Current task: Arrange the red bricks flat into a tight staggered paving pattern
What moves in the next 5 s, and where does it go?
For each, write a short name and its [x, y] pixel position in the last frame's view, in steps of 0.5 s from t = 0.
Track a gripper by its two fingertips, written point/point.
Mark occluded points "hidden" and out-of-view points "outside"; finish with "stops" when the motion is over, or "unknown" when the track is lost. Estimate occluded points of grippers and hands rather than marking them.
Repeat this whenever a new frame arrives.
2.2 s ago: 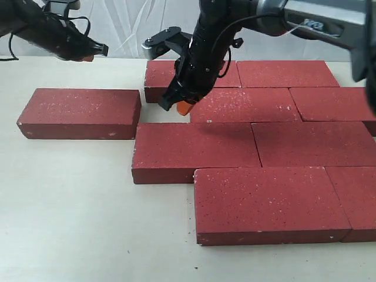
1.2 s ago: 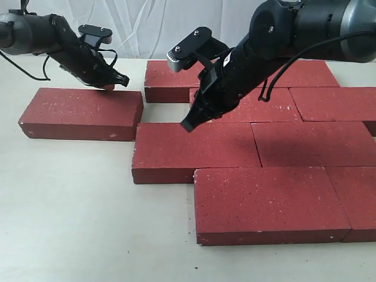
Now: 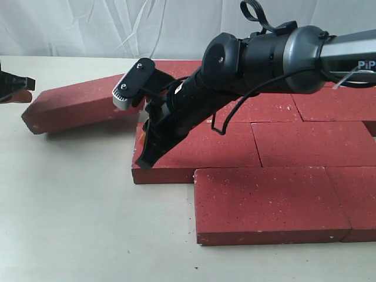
red brick: [84, 103] [87, 116] [87, 116] [87, 116] [86, 117] [84, 117] [87, 117] [97, 116] [118, 115] [134, 114] [135, 113]
robot's left gripper: [31, 98]/[31, 98] [13, 102]/[13, 102] [34, 114]/[34, 114] [41, 112]/[41, 112] [41, 112]/[41, 112] [40, 111]/[40, 111] [41, 110]/[41, 110] [50, 108]/[50, 108] [68, 109]/[68, 109] [87, 108]/[88, 108] [89, 107]/[89, 107]
robot's right gripper: [142, 145]/[142, 145] [149, 119]/[149, 119] [147, 97]/[147, 97] [154, 101]/[154, 101] [148, 112]/[148, 112] [146, 119]/[146, 119] [147, 116]/[147, 116] [174, 98]/[174, 98] [203, 113]/[203, 113] [212, 118]/[212, 118] [187, 123]/[187, 123]

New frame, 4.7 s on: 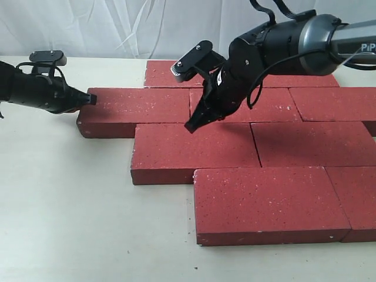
robot's left gripper: [89, 105]/[89, 105] [85, 107]/[85, 107] [69, 94]/[69, 94] [51, 92]/[52, 92] [54, 92]/[54, 92] [56, 92]/[56, 92] [58, 92]/[58, 92] [59, 87]/[59, 87] [54, 71]/[54, 71] outside outside
robot's right gripper: [207, 117]/[207, 117] [179, 117]/[179, 117] [169, 145]/[169, 145] [160, 159]/[161, 159] [164, 157]/[164, 157] [106, 154]/[106, 154] [122, 155]/[122, 155] [134, 128]/[134, 128] [185, 106]/[185, 106] [299, 109]/[299, 109] outside

